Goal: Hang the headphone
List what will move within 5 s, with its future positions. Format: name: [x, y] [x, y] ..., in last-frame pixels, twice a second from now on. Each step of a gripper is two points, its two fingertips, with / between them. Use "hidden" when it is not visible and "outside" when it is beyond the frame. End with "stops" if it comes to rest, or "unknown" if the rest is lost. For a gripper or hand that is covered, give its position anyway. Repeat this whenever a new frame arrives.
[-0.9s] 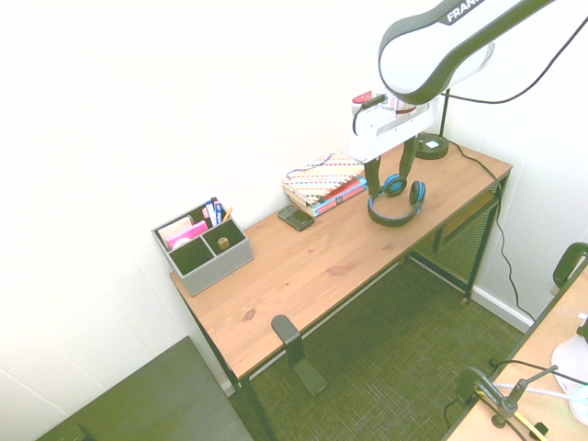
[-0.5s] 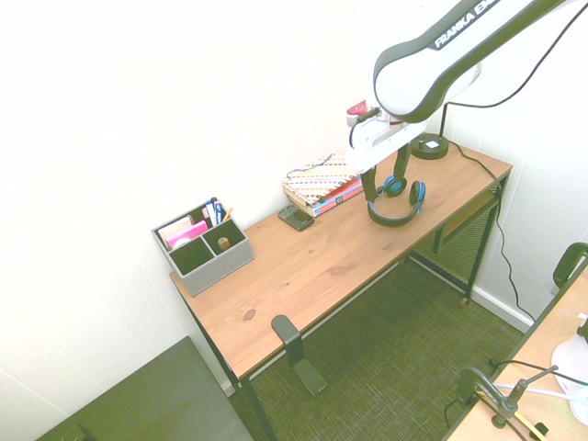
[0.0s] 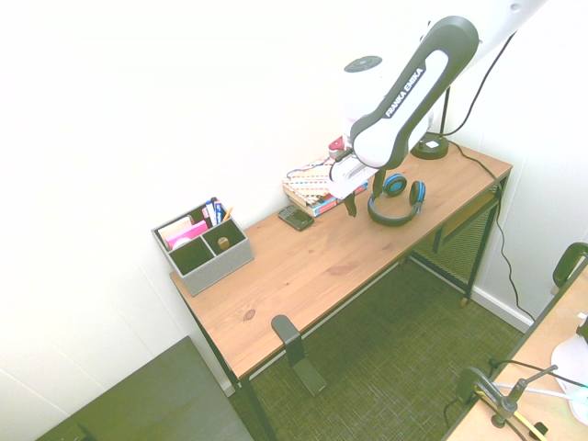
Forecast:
black and blue headphones: [397, 200] [397, 200] [396, 200] [395, 198] [394, 196] [399, 192] [407, 189] [424, 200] [402, 323] [370, 362] [337, 387]
robot gripper: [354, 217]/[377, 198] [356, 221]/[378, 202] [355, 222]/[375, 205] [359, 219]/[374, 207] [366, 214]/[373, 210] [375, 211]/[379, 208] [384, 210]/[389, 208] [396, 225]/[402, 222] [364, 334]/[370, 331] [332, 370]/[338, 367] [301, 393]/[307, 391]

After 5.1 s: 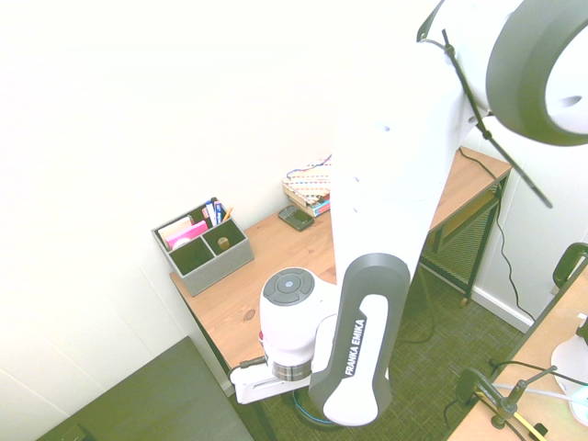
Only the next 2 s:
black and blue headphones: [328, 394] [323, 383] [319, 379] [314, 386] [310, 394]
robot gripper: [293, 400]/[299, 397] [293, 389]/[299, 387] [292, 382]/[302, 379] [289, 379]/[312, 373] [286, 377]/[322, 367]

